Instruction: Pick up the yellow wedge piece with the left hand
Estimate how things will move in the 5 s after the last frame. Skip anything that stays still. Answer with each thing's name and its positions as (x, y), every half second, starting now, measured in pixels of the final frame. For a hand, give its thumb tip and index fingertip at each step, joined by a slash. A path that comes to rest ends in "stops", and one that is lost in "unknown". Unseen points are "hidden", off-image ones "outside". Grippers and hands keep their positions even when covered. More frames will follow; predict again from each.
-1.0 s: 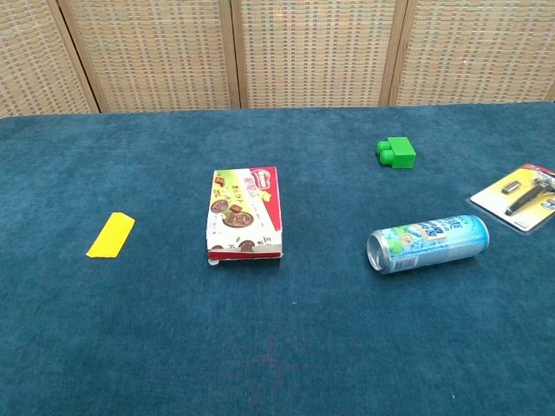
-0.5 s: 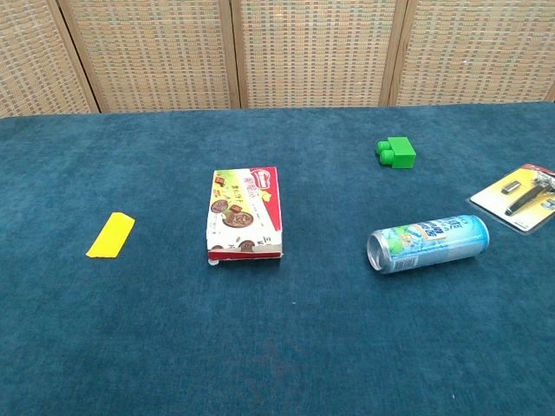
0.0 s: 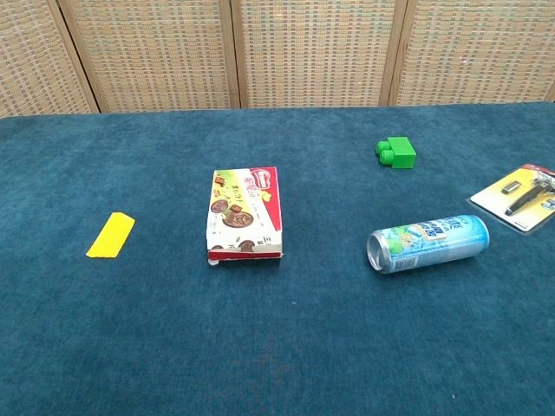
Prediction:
left robot hand: outside outside outside (43, 242)/(83, 169) (68, 245)/(108, 175) (87, 256)/(124, 186) (96, 260)/(132, 187) (104, 245)/(138, 182) (103, 231)/(133, 178) (97, 242)/(121, 207) (90, 248)/(106, 228)

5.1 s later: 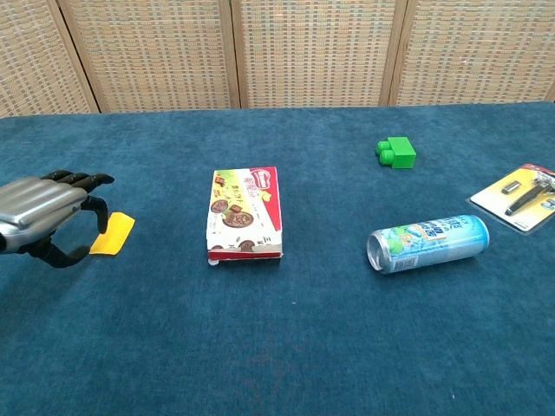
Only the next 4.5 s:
yellow tape strip: (112, 234) (112, 234) (112, 234) (112, 234) (112, 234) (113, 232) (111, 227) (110, 217) (114, 200) (116, 144)
left robot hand: (88, 249)/(102, 231) (93, 250)/(105, 236) (95, 253)/(107, 240) (95, 255)/(107, 241) (95, 252)/(105, 241) (95, 244)/(101, 238) (91, 234)/(96, 229) (98, 209)/(101, 205) (103, 184)/(107, 179) (99, 138)/(102, 133)

